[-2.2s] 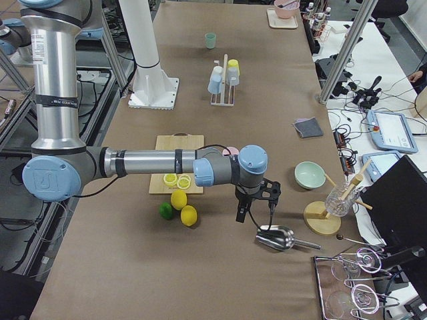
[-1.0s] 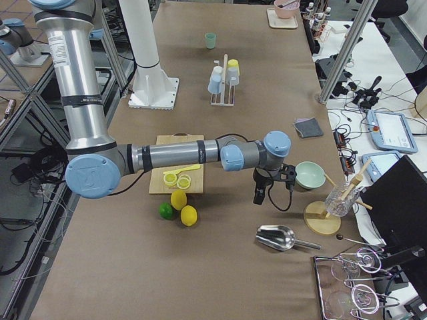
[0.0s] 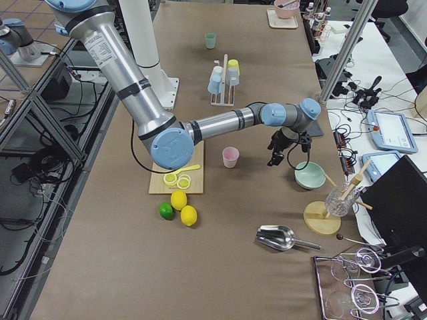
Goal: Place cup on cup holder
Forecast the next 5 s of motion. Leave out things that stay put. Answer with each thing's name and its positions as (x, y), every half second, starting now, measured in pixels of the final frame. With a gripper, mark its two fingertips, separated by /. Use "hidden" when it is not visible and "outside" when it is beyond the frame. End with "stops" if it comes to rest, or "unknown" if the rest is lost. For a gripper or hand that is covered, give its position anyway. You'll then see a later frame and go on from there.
robot's left gripper: outside outside outside/(260, 2) (264, 1)/(264, 9) (264, 3)/(265, 11) (261, 10)/(262, 18) (252, 16)/(251, 23) (243, 21)/(242, 27) (236, 34)/(236, 40) (234, 33)/(233, 40) (230, 31)/(230, 37)
robot's right gripper: (269, 150)/(269, 166) (259, 145)/(261, 159) (250, 146)/(253, 161) (244, 149)/(246, 164) (240, 150)/(242, 165) (237, 150)/(238, 165) (233, 152)/(235, 166) (231, 153)/(233, 167) (229, 155)/(231, 168) (229, 157)/(229, 168) (235, 154)/(235, 165)

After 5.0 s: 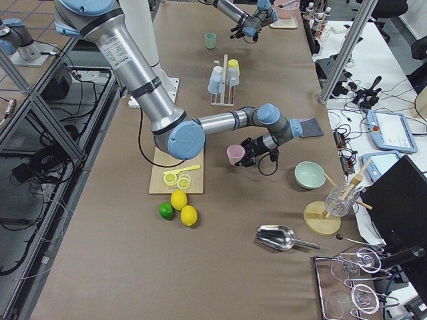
pink cup: (236, 155) (244, 145) (247, 136) (247, 126) (247, 117) (248, 108) (249, 99) (249, 93) (248, 88) (247, 84) (245, 80)
robot's left gripper: (230, 31)/(230, 37) (229, 33)/(230, 39) (225, 31)/(226, 37) (221, 33)/(222, 40) (218, 35)/(219, 42) (217, 34)/(217, 41) (216, 34)/(216, 41) (212, 35)/(212, 40) (208, 37)/(209, 41) (208, 36)/(209, 40) (212, 33)/(213, 37)
robot's right gripper: (234, 154)/(235, 165) (244, 145)/(245, 156) (247, 132)/(249, 144) (246, 119)/(249, 132) (245, 109)/(250, 121) (241, 104)/(249, 113) (243, 94)/(252, 102) (244, 90)/(255, 95) (243, 83)/(255, 85) (241, 80)/(254, 80) (238, 76)/(251, 75)

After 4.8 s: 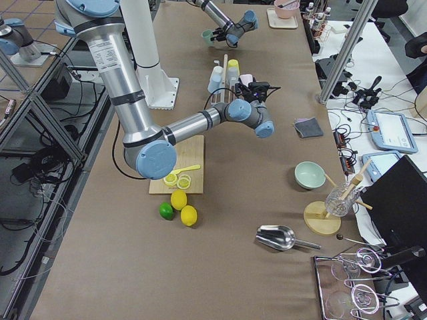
pink cup: (246, 83) (243, 75) (241, 71) (239, 68) (236, 66) (233, 65) (233, 75) (233, 83) stops
mint green cup: (208, 37) (217, 31) (233, 25) (248, 21) (258, 19) (269, 17) (270, 13) (270, 10) (260, 15) (252, 22) (245, 32)
robot's left gripper: (210, 34)/(211, 38) (218, 27)/(219, 31) (234, 18)/(235, 20) (250, 21)/(250, 23) (264, 17)/(264, 17) (269, 15)/(268, 15) (269, 13)/(266, 13) (271, 8)/(268, 7) (262, 9)/(258, 6) (253, 23)/(248, 20) (246, 34)/(240, 32)
robot's right gripper: (239, 78)/(252, 78) (234, 71)/(247, 69) (231, 68)/(243, 66) (234, 65)/(246, 62) (230, 63)/(241, 61) (226, 63)/(237, 60) (224, 64)/(235, 61) (223, 65)/(239, 62) (229, 66)/(245, 62) (232, 70)/(248, 70) (237, 71)/(250, 78)

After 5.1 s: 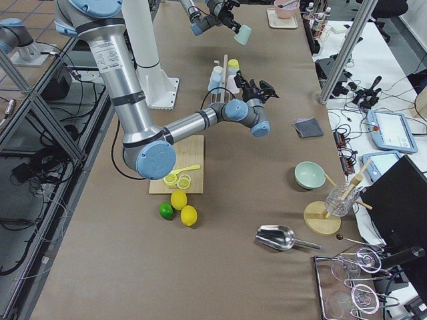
mint green cup: (243, 35) (236, 35) (230, 35) (224, 39) (219, 46) (215, 52) (217, 52) (219, 53) (220, 54) (221, 56) (219, 59)
robot's left gripper: (244, 35)/(238, 33) (235, 37)/(229, 36) (230, 38)/(223, 37) (225, 36)/(218, 35) (218, 46)/(210, 46) (219, 50)/(211, 50) (222, 46)/(215, 47) (223, 50)/(216, 51) (223, 54)/(216, 55) (224, 54)/(217, 55) (228, 50)/(217, 53)
robot's right gripper: (239, 72)/(251, 80) (247, 83)/(249, 98) (243, 101)/(236, 116) (239, 107)/(227, 120) (227, 119)/(218, 132) (228, 133)/(227, 149) (225, 137)/(228, 154) (225, 153)/(230, 170) (228, 168)/(230, 185) (230, 176)/(228, 195) (234, 184)/(231, 203)

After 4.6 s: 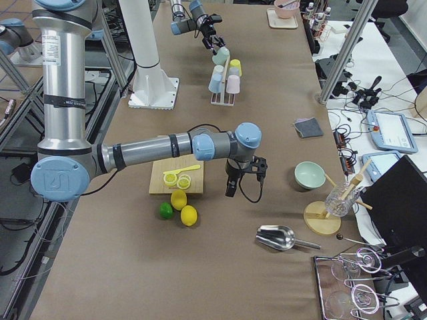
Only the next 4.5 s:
mint green cup: (221, 56) (219, 60) (217, 63) stops
robot's left gripper: (225, 53)/(217, 55) (228, 50)/(217, 53) (247, 44)/(239, 50) (271, 33)/(265, 40) (277, 20)/(274, 28) (270, 5)/(267, 14) outside/(250, 5) outside/(241, 1) outside/(237, 2) outside/(236, 3)
robot's right gripper: (231, 177)/(228, 196) (234, 185)/(231, 205) (237, 192)/(234, 211) (240, 191)/(238, 210) stops

